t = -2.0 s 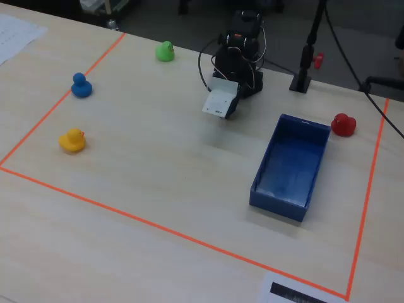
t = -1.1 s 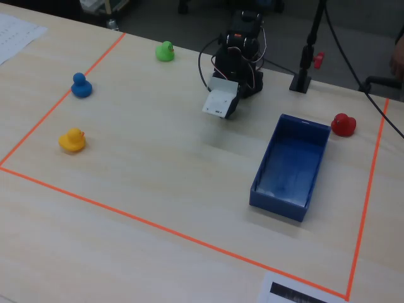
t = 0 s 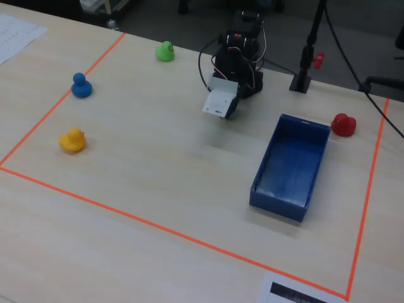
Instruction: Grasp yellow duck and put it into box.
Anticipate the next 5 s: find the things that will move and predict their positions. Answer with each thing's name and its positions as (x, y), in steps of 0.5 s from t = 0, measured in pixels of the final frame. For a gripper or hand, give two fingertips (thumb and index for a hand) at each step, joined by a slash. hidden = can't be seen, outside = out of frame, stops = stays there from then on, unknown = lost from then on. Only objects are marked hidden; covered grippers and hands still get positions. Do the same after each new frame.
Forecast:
human hand: outside outside outside outside outside outside outside outside (386, 173)/(398, 175) (378, 178)/(389, 182) (380, 180)/(391, 184)
gripper: (223, 118)/(223, 118) (223, 118)/(223, 118) (223, 118)/(223, 118) (224, 119)/(224, 119) (211, 120)/(211, 120) (163, 101)/(163, 101) (85, 79)/(85, 79) (65, 96)/(64, 99) (65, 119)/(64, 126) (63, 132)/(62, 140) (69, 136)/(69, 144)

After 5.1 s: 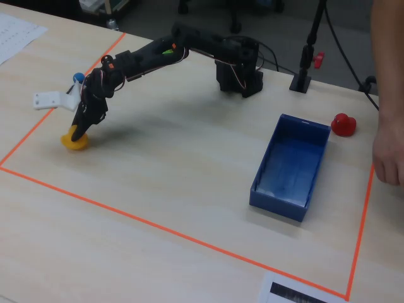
yellow rubber duck: (75, 138) (87, 131) (163, 110) (251, 103) (306, 128) (300, 141) (296, 153) (296, 162) stops
gripper: (71, 135)/(71, 140) (83, 129)/(83, 131) (158, 111)/(160, 112) (249, 105)/(252, 105) (303, 128)/(306, 128) (291, 145)/(304, 148) (269, 136)/(270, 136) (214, 115)/(214, 115) (224, 115)/(224, 115) stops

